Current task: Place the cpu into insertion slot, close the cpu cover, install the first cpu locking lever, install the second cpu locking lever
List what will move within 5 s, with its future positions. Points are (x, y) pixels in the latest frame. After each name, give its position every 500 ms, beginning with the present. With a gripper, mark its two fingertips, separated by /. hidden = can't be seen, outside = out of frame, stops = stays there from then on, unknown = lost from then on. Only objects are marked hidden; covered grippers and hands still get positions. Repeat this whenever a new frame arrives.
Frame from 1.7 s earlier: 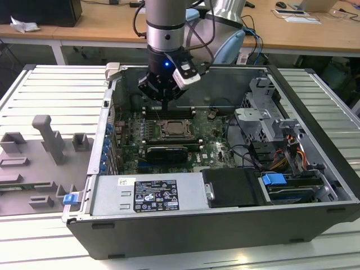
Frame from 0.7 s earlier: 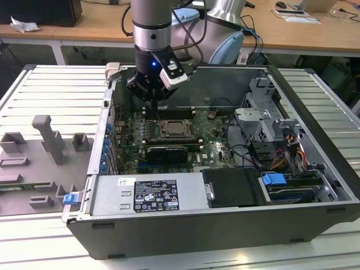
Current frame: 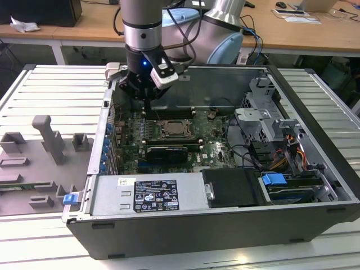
first metal cpu locking lever: (157, 114) (157, 114) (157, 113) (161, 113) (170, 115) stops
gripper: (148, 112)/(148, 112) (148, 108)/(147, 108) (150, 107)/(150, 107) (155, 107)/(154, 107) (162, 107)/(162, 107) (170, 107)/(170, 107) (172, 107)/(172, 107) (173, 107)/(173, 107) (174, 108)/(174, 108) stops

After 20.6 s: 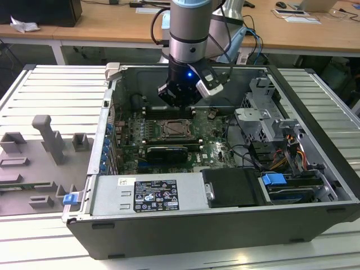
gripper: (182, 116)/(181, 116) (180, 118)/(179, 118) (180, 123)/(179, 123) (180, 128)/(180, 128) (180, 132)/(180, 132) (173, 132)/(173, 132) (170, 133)/(170, 133) (169, 135)/(169, 135) (167, 137)/(167, 137) (164, 138)/(163, 138) (162, 138)/(162, 138)

